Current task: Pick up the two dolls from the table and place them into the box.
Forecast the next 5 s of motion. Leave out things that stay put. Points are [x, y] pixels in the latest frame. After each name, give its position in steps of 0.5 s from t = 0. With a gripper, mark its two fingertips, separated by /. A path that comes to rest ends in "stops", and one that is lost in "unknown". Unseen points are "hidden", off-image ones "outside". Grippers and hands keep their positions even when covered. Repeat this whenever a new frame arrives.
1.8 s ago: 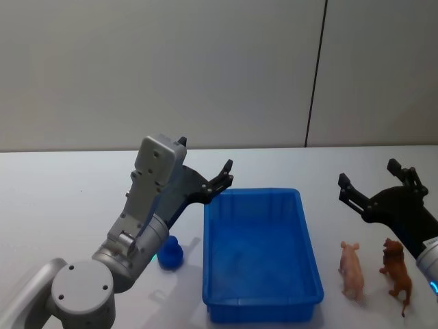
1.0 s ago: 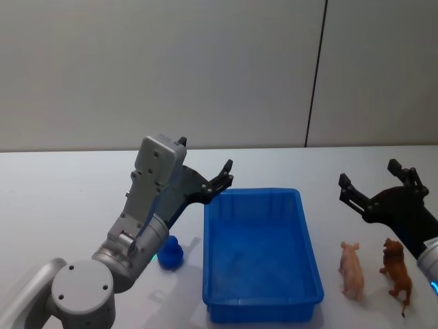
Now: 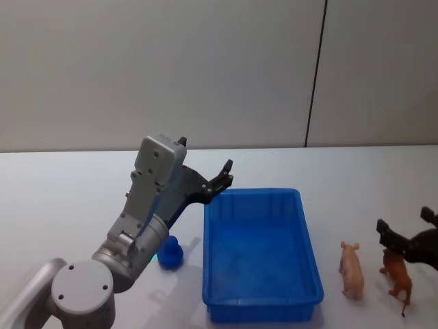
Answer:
brown toy lion: [396, 270] [396, 270] [396, 270] [395, 269] [391, 265] [395, 235] [378, 186] [334, 177] [293, 197] [260, 237] [246, 239]
robot's right gripper: [379, 224]/[421, 212] [385, 257]/[426, 245] [378, 277]/[416, 265] [376, 284]/[407, 276] [389, 279]/[401, 276] [393, 250]/[406, 246] [378, 202]/[390, 196] [335, 180]/[346, 173] [294, 194]/[304, 186] [270, 208]/[289, 193] [276, 206]/[307, 184]

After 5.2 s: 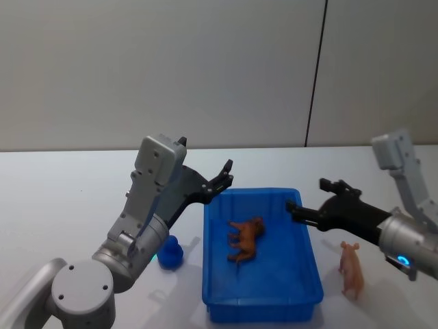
pink toy pig: [351, 271] [351, 271] [351, 271] [351, 271] [351, 271] [348, 261] [345, 251] [328, 232] [308, 210] [285, 204] [252, 259]
robot's right gripper: [288, 206]/[320, 186] [322, 228]/[356, 210] [340, 254]/[375, 237] [342, 272]/[377, 257] [335, 281]/[369, 268] [336, 277]/[357, 270] [340, 266]/[353, 260] [337, 227]/[351, 221] [313, 195]/[326, 187] [285, 199]/[302, 187] [274, 204]/[305, 182]

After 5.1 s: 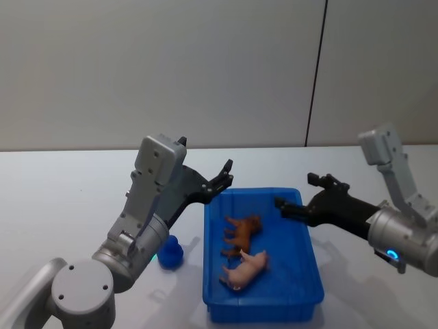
blue rubber duck: [170, 253] [170, 253] [170, 253] [170, 253] [170, 253] [170, 253] [170, 253] [170, 253] [168, 252] [167, 241] [176, 207]
robot's left gripper: [184, 138]/[227, 161] [184, 138]/[227, 161] [177, 142]/[220, 165] [154, 167]/[198, 186] [145, 198]/[188, 213] [153, 212]/[191, 228] [153, 220]/[189, 236] [153, 227]/[185, 242] [162, 233]/[178, 241] [167, 231]/[176, 235] [174, 191]/[181, 195]
robot's right gripper: [278, 202]/[309, 180] [313, 195]/[347, 176] [327, 194]/[362, 176] [331, 194]/[367, 176] stops

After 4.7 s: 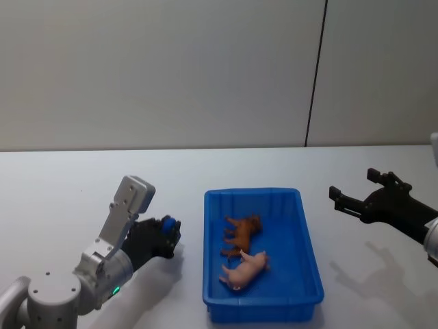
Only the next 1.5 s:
blue rubber duck: [167, 234] [181, 189] [226, 215] [270, 242]
robot's left gripper: [168, 218]/[176, 222] [184, 172]/[191, 177] [222, 158]/[229, 163] [234, 163]/[254, 178]

